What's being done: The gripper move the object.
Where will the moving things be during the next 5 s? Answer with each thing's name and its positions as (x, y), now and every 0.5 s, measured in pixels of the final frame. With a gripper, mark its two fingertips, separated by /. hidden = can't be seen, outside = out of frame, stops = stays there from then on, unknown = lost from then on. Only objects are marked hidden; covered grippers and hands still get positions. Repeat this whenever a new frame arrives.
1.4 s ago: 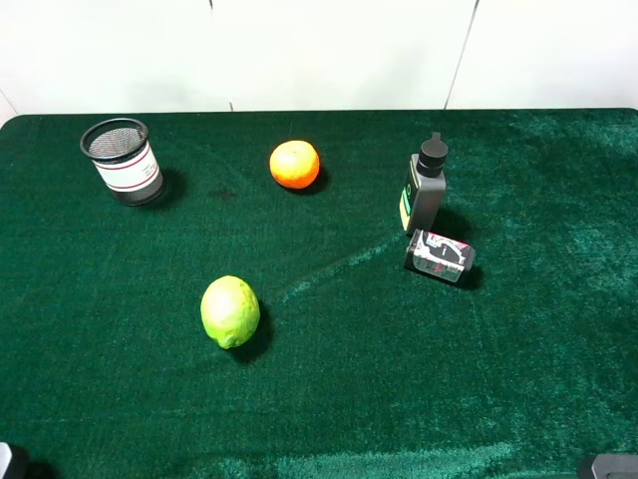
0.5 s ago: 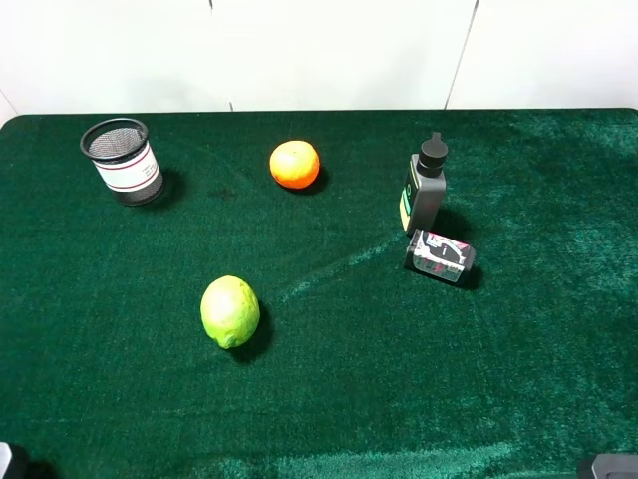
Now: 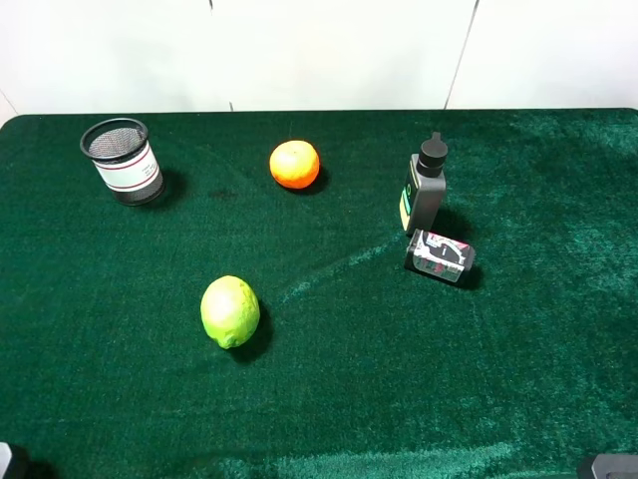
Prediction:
black robot gripper: outside outside outside (0, 105)/(23, 113) (52, 109)/(103, 119) (99, 117)/(171, 130) (113, 142)/(181, 155) (124, 165)/(188, 178) (129, 170)/(187, 182) (138, 174)/(181, 183) (157, 178)/(165, 180)

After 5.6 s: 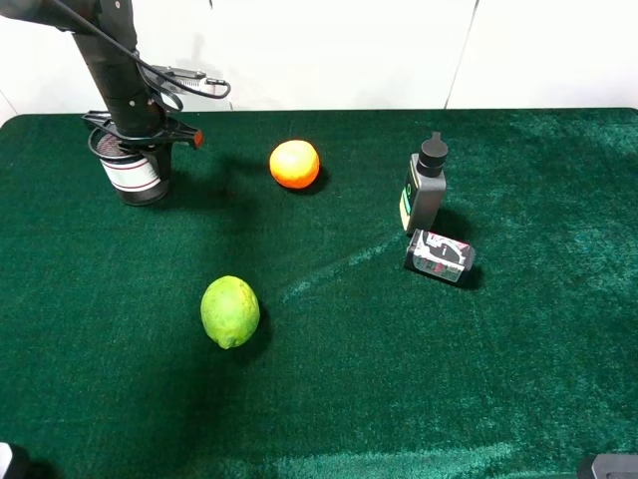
black mesh pen holder with white label: (130, 162) (128, 165) (113, 144) (102, 110) (125, 92) (186, 95) (250, 125) (294, 175) (318, 222) (306, 275) (295, 305)
black robot gripper: (157, 178)/(165, 180) (155, 181)/(164, 183) (144, 162)/(153, 164) (137, 130)/(147, 132) (162, 112)/(172, 115) (221, 122)/(232, 125) (287, 159)/(298, 163) (332, 217)/(343, 222) (356, 268)/(367, 274) (341, 311)/(351, 317) (326, 333)/(335, 339)

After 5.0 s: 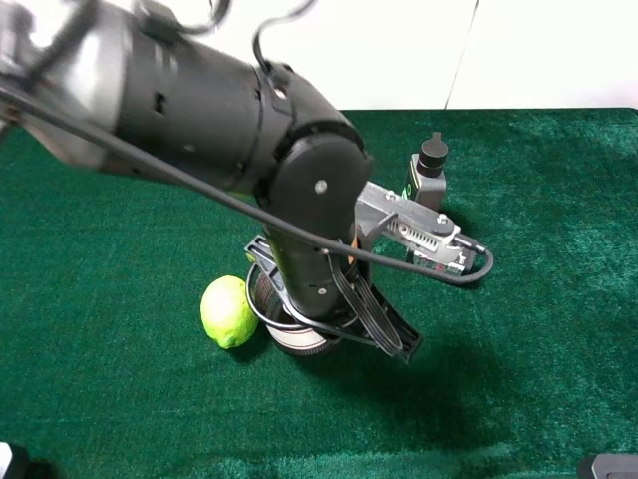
black mesh pen holder with white label: (294, 304) (305, 314) (314, 318) stops
black robot gripper: (325, 332)/(334, 338) (334, 340)/(343, 346) (320, 333)/(358, 354) (307, 321)/(374, 362) (292, 264)/(371, 321) (276, 206)/(369, 280) (184, 112)/(296, 186) (21, 108)/(112, 181) outside outside outside

